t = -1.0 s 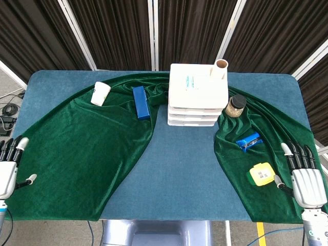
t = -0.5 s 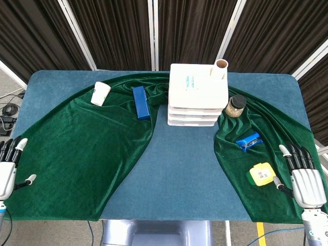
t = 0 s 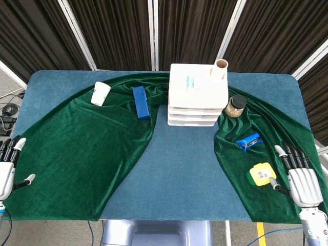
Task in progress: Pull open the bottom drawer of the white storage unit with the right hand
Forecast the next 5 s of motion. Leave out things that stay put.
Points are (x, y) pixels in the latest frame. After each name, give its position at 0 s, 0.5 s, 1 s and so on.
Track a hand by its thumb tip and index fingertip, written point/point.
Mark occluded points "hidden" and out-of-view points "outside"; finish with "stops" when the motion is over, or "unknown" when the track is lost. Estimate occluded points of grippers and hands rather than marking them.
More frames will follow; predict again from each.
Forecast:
right robot hand: (271, 178)/(276, 146) (239, 166)/(244, 134) (208, 154)/(209, 131) (193, 151)/(194, 132) (189, 147)/(191, 131) (186, 143)/(188, 129) (184, 138)/(187, 126) (183, 136)/(186, 126) (182, 137)/(183, 126) (183, 140)/(179, 131) (184, 143)/(179, 133)

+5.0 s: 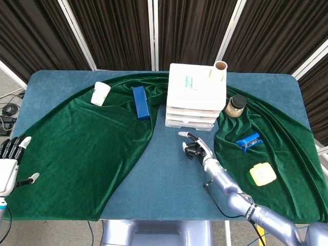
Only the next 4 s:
translucent bottom drawer: (189, 124) (189, 124) (189, 124) (189, 124) (189, 124) (189, 126) (190, 130) (191, 133) (192, 134)
right robot hand: (184, 143)/(179, 133) (195, 136)/(200, 122) (204, 135)/(208, 122) (202, 136)/(205, 123) (200, 135)/(203, 123) (200, 136)/(201, 126) (202, 142)/(202, 132) (204, 145)/(206, 130) (217, 149)/(218, 127)

